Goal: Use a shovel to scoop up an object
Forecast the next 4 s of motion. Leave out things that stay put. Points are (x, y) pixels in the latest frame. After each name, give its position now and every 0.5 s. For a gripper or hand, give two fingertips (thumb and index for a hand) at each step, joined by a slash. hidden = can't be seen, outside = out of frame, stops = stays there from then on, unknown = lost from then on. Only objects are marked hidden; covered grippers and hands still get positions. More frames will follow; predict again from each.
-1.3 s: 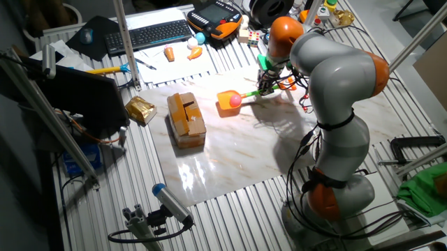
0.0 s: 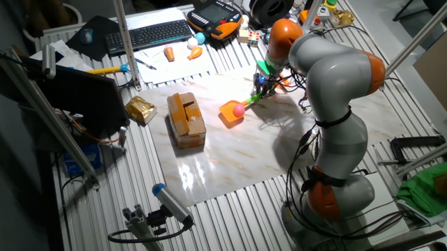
gripper: (263, 98)/(259, 94) (263, 98)/(259, 95) (264, 100)/(257, 96) (267, 100)/(257, 93) (272, 98)/(260, 91) (275, 95)/(261, 93) (277, 93)/(263, 92) stops
human hand: outside outside outside outside outside outside (160, 9)/(156, 15) (162, 14)/(159, 21) (174, 15)/(173, 25)

